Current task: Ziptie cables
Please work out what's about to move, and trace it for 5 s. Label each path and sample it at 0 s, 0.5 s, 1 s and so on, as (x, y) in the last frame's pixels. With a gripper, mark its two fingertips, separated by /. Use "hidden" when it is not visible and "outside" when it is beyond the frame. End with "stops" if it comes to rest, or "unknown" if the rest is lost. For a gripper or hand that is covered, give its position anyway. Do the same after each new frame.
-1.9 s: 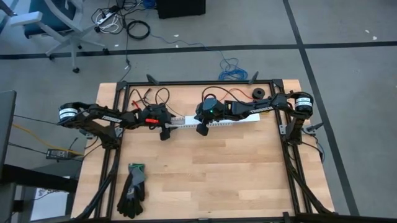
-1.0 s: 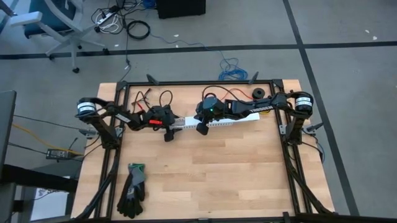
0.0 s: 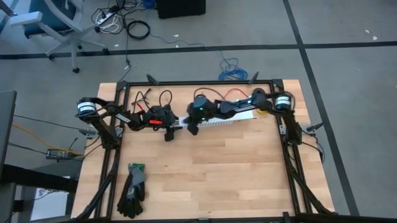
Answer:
robot's left gripper: (182, 120)/(183, 128) (181, 119)/(183, 127) (180, 116)/(182, 126) (176, 117)/(178, 128) (177, 119)/(178, 127) (177, 118)/(178, 127) (177, 117)/(178, 128) (170, 118)/(172, 129) stops
robot's right gripper: (187, 125)/(187, 125) (179, 119)/(179, 119) (181, 120)/(181, 120) (182, 120)/(182, 120) (193, 120)/(193, 120) (177, 119)/(177, 119) (178, 122)/(178, 122) (181, 122)/(181, 122) (187, 118)/(187, 118) (192, 118)/(192, 118) (173, 124)/(173, 124)

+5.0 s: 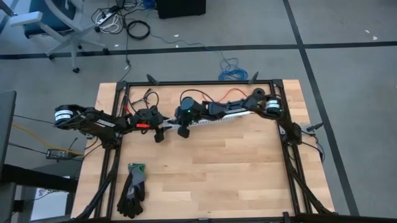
robot's left gripper: (170, 119)/(172, 127) (170, 119)/(172, 127) (170, 119)/(172, 127) (170, 118)/(172, 127) (168, 119)/(171, 128) (169, 119)/(172, 128) (169, 119)/(172, 128) (169, 119)/(172, 130) (167, 120)/(171, 130) (162, 121)/(165, 131) (164, 121)/(167, 129)
robot's right gripper: (173, 124)/(173, 124) (183, 125)/(183, 125) (171, 122)/(171, 122) (180, 119)/(180, 119) (186, 121)/(186, 121) (194, 116)/(194, 116) (198, 117)/(198, 117) (198, 117)/(198, 117) stops

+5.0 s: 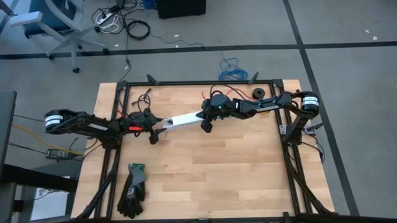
white slotted cable duct: (198, 118) (202, 117) (206, 116) stops
robot's left gripper: (164, 121)/(167, 129) (168, 120)/(171, 128) (172, 119)/(175, 127) (173, 119)/(175, 127) (173, 119)/(175, 127) (173, 119)/(176, 128) (177, 116)/(180, 127) (179, 119)/(181, 127) (179, 118)/(181, 127) (179, 117)/(181, 127) (172, 115)/(176, 125)
robot's right gripper: (196, 115)/(196, 115) (194, 120)/(194, 120) (180, 123)/(180, 123) (193, 117)/(193, 117) (172, 120)/(172, 120) (191, 116)/(191, 116) (198, 115)/(198, 115) (200, 113)/(200, 113) (176, 123)/(176, 123) (178, 120)/(178, 120) (184, 118)/(184, 118)

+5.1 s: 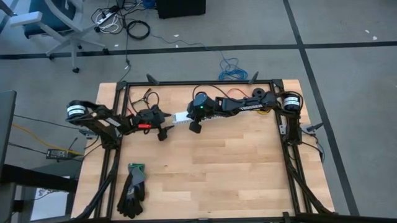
robot's left gripper: (172, 116)/(175, 126) (172, 115)/(176, 124) (174, 115)/(176, 124) (171, 112)/(175, 121) (173, 108)/(177, 117) (179, 111)/(182, 120) (180, 115)/(182, 120) (181, 117)/(182, 120) (181, 118)/(182, 120) (182, 118)/(182, 120) (182, 118)/(183, 123)
robot's right gripper: (186, 117)/(186, 117) (196, 117)/(196, 117) (193, 116)/(193, 116) (193, 117)/(193, 117) (193, 118)/(193, 118) (193, 117)/(193, 117) (194, 113)/(194, 113) (194, 113)/(194, 113) (196, 112)/(196, 112) (179, 113)/(179, 113) (185, 114)/(185, 114)

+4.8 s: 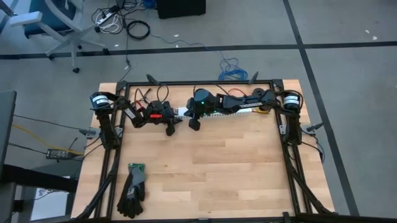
robot's left gripper: (182, 118)/(183, 121) (182, 116)/(183, 122) (182, 116)/(183, 122) (179, 114)/(181, 120) (169, 112)/(171, 118) (173, 114)/(175, 120) (176, 113)/(178, 120) (175, 116)/(177, 122) (175, 116)/(177, 122) (173, 114)/(177, 124) (174, 112)/(178, 122)
robot's right gripper: (184, 114)/(184, 114) (185, 114)/(185, 114) (185, 115)/(185, 115) (186, 116)/(186, 116) (186, 116)/(186, 116) (186, 116)/(186, 116) (186, 118)/(186, 118) (186, 120)/(186, 120) (186, 122)/(186, 122) (186, 124)/(186, 124) (190, 126)/(190, 126)

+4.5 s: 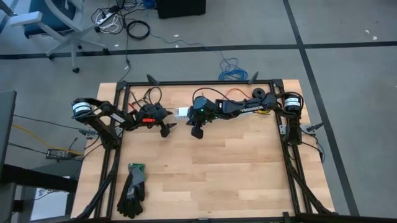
robot's left gripper: (173, 114)/(177, 124) (174, 112)/(178, 122) (179, 110)/(181, 121) (181, 111)/(184, 120) (176, 113)/(178, 123) (176, 111)/(179, 121) (177, 112)/(179, 123) (179, 112)/(181, 120) stops
robot's right gripper: (186, 124)/(186, 124) (190, 126)/(190, 126) (193, 124)/(193, 124) (193, 124)/(193, 124) (193, 124)/(193, 124) (192, 123)/(192, 123) (190, 117)/(190, 117) (190, 118)/(190, 118) (190, 118)/(190, 118) (190, 118)/(190, 118) (192, 115)/(192, 115)

